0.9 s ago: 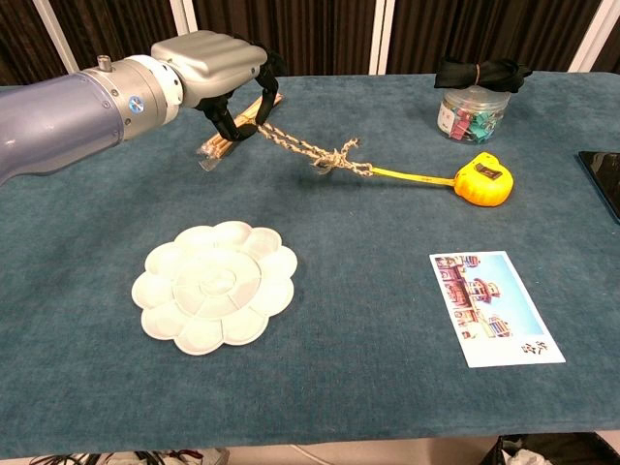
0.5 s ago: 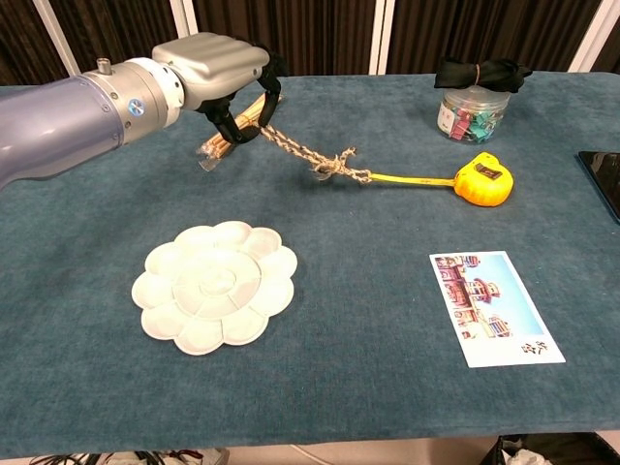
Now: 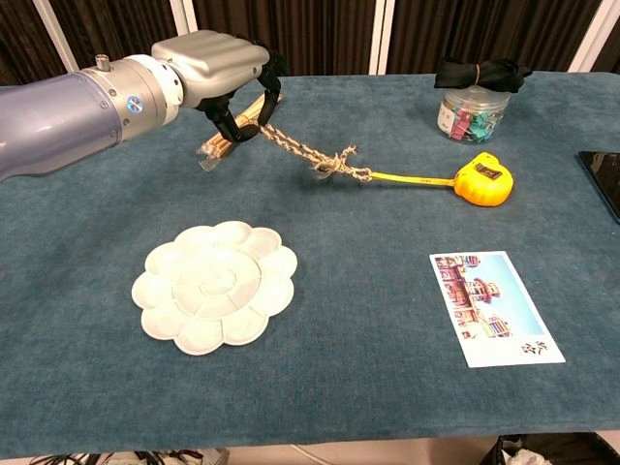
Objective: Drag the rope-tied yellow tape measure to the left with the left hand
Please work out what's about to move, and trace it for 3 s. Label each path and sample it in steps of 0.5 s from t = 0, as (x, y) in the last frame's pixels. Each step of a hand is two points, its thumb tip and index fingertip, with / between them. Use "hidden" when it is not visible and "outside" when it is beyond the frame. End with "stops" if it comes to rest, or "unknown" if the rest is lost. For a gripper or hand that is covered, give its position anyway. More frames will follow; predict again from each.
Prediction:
yellow tape measure: (481, 180) (474, 180) (409, 181) (290, 185) (170, 195) (107, 202) (95, 204)
knotted braided rope: (321, 159) (312, 146) (244, 125) (113, 120) hidden hidden hidden
left robot hand: (254, 131)/(262, 123) (237, 125)/(245, 116) (161, 95)/(170, 84) outside outside outside (1, 131)/(49, 21)

